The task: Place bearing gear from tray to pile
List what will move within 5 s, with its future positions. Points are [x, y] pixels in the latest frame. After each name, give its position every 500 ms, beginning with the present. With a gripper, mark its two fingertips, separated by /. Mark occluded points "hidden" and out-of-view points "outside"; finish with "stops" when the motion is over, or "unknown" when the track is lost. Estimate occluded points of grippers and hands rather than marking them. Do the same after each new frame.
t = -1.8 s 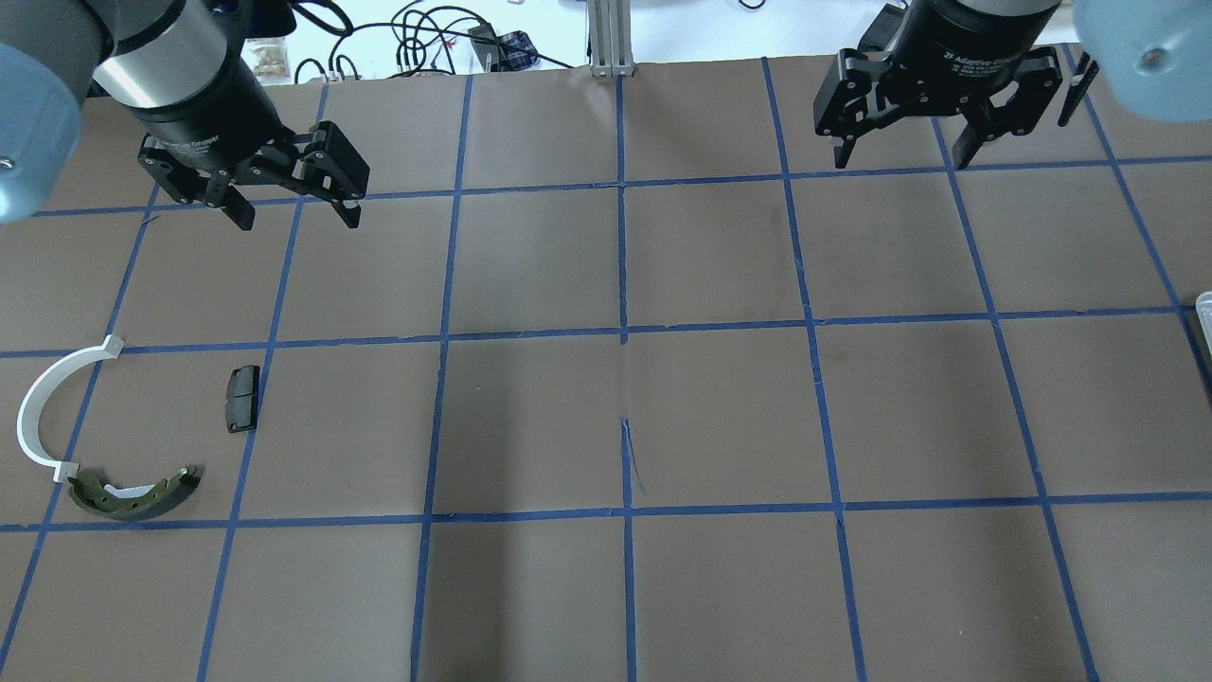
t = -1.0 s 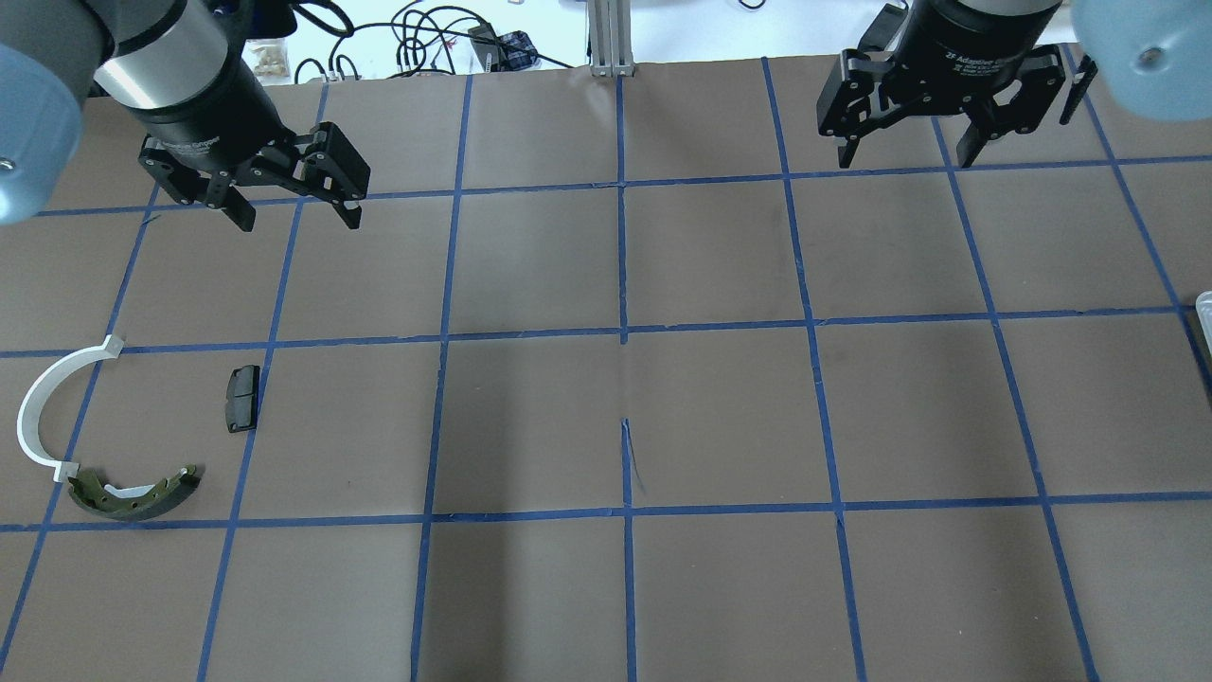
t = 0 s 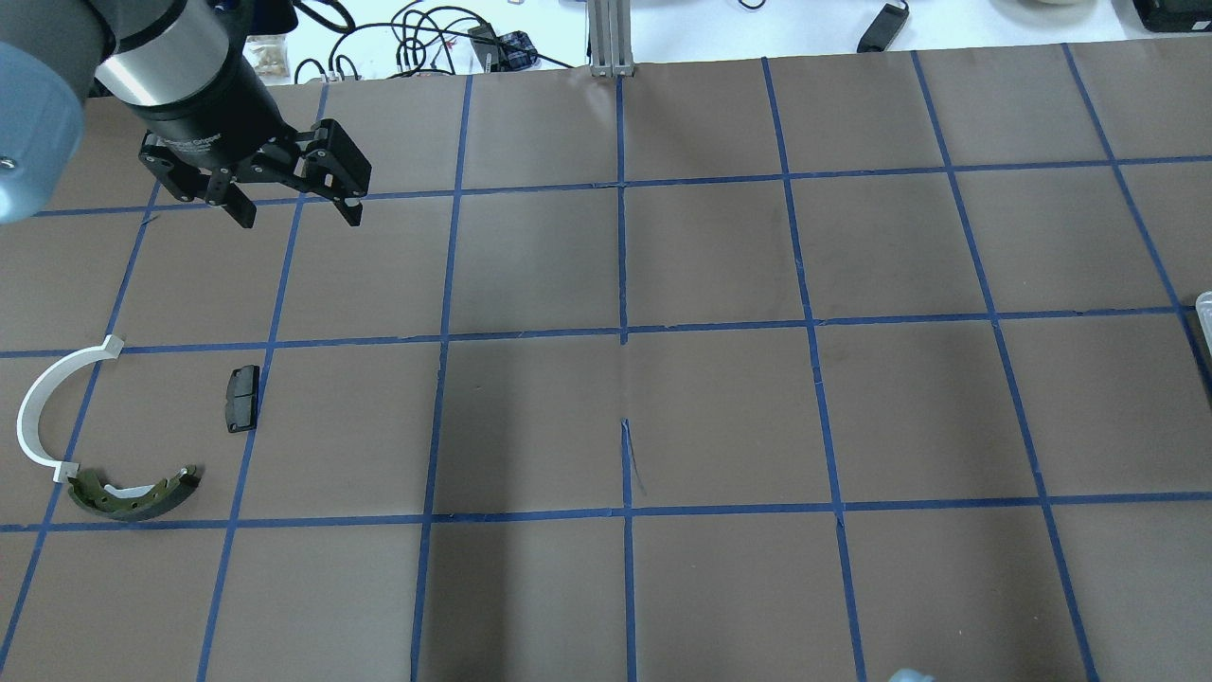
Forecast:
robot's right gripper: outside outside outside outside outside outside outside outside [1205, 373]/outside [989, 335]/[1010, 332] [747, 326]/[767, 327]

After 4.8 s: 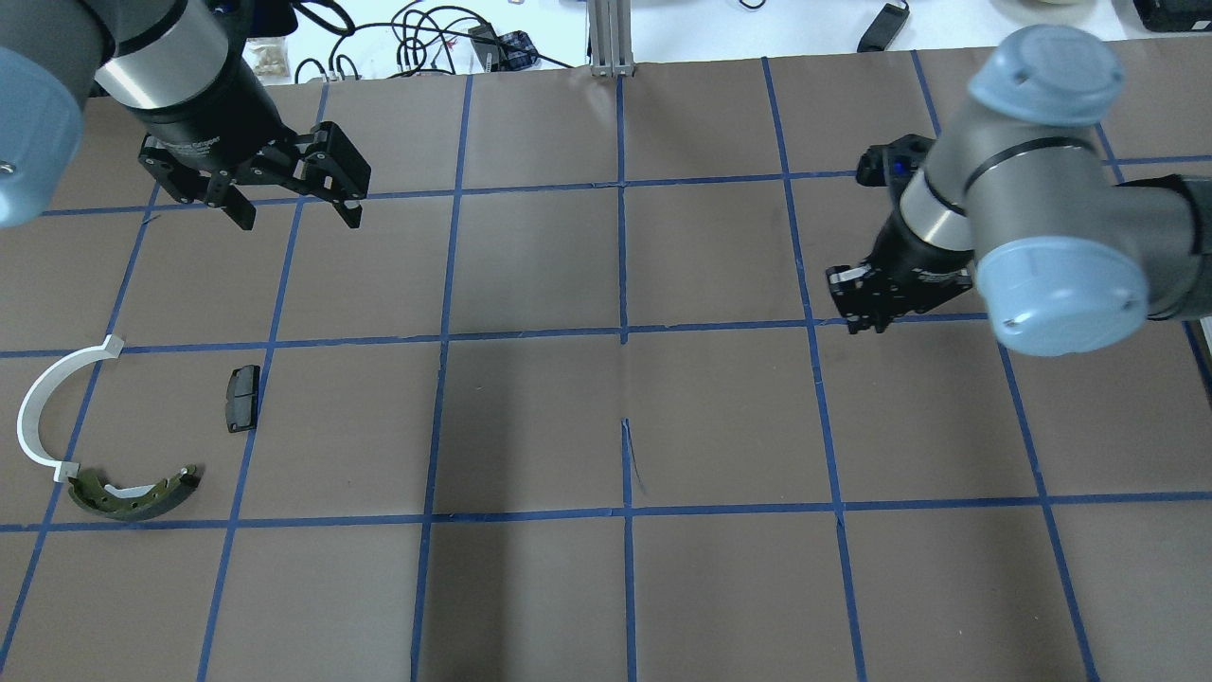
small black bearing gear: [864, 328] [732, 332] [611, 336] [607, 339] [602, 342] [598, 345] [598, 345] [598, 345] [594, 343] [542, 326] [490, 308]
robot's left gripper: [260, 223]/[356, 220] [259, 223]/[356, 220] [259, 225]/[355, 223] [264, 229]/[359, 227] [386, 231]/[470, 228] [497, 260]/[572, 260] [556, 307]/[623, 306] [577, 339]/[642, 339] [590, 342]/[631, 342] [595, 332]/[611, 332] [490, 304]/[506, 304]
robot's right gripper: [858, 326]/[879, 325] [650, 334]/[669, 336] [604, 323]/[640, 328] [746, 263]/[825, 264] [1067, 268]/[1148, 250] outside outside outside outside outside [1111, 316]/[1132, 316]

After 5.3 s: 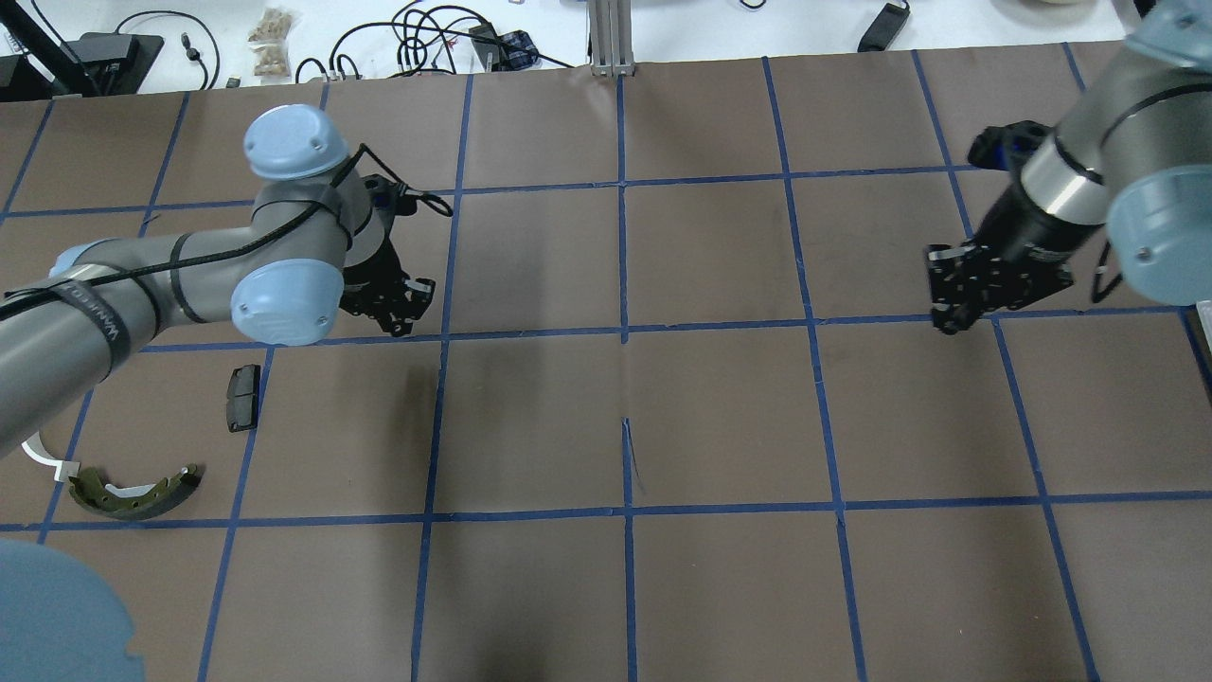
small black bearing gear: [398, 330] [320, 358] [208, 370] [203, 371] [199, 372] [195, 373] hidden hidden hidden hidden hidden
small black bearing gear: [949, 326] [786, 327] [645, 351] [640, 354] [635, 357] [631, 360] [631, 360] [631, 360] [630, 359] [622, 345] [590, 324]
robot's left gripper: [397, 326]/[413, 327] [313, 359]/[329, 361] [207, 367]/[223, 369] [177, 360]/[200, 364] [220, 282]/[281, 294] [389, 264]/[457, 261] [530, 317]/[599, 306] [588, 357]/[654, 346] [599, 367]/[662, 353] [618, 367]/[648, 360] [597, 325]/[614, 323]
robot's right gripper: [941, 320]/[962, 322] [733, 322]/[752, 325] [642, 346]/[659, 349] [633, 326]/[673, 334] [752, 217]/[829, 230] [866, 179]/[966, 195] [877, 179]/[984, 189] [870, 184]/[976, 183] [856, 187]/[962, 184] stops

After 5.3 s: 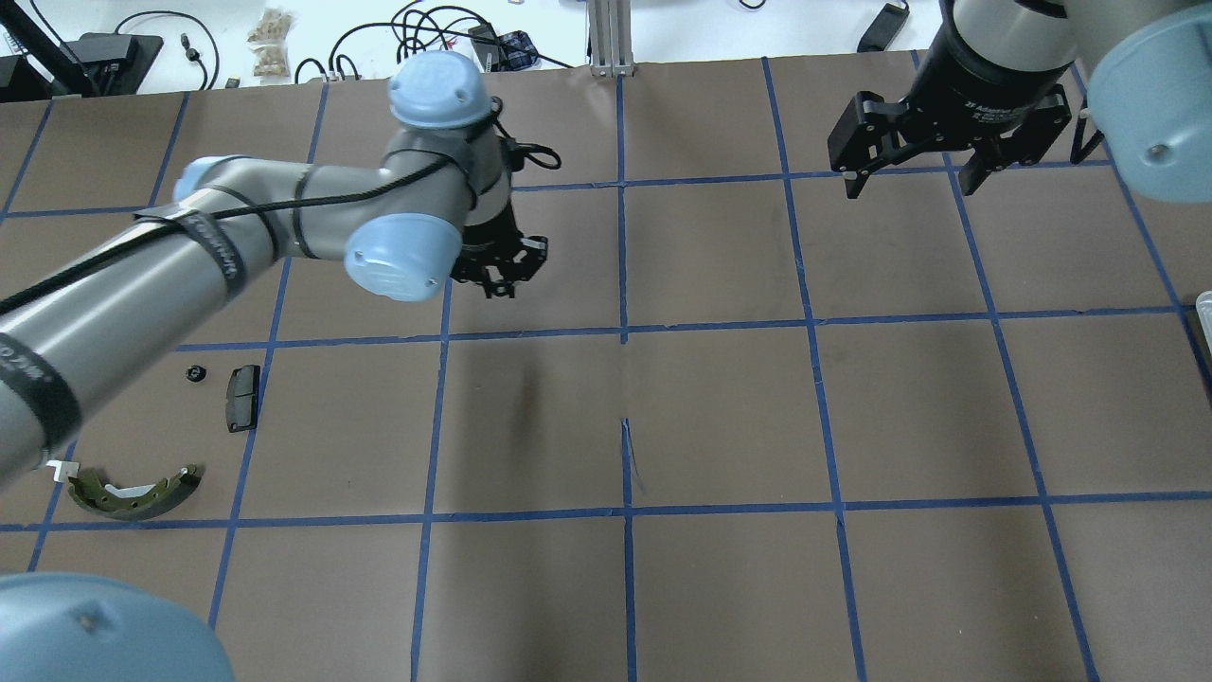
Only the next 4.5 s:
small black bearing gear: [500, 290] [286, 297] [234, 325] [197, 354] [168, 379] stops
robot's left gripper: [500, 293]/[518, 293] [286, 294]/[303, 297] [141, 342]/[156, 345] [139, 378]/[153, 381] [162, 380]/[176, 382] [161, 377]/[183, 381] [153, 334]/[197, 342] [216, 267]/[276, 270] [279, 257]/[356, 253] [274, 247]/[370, 244]

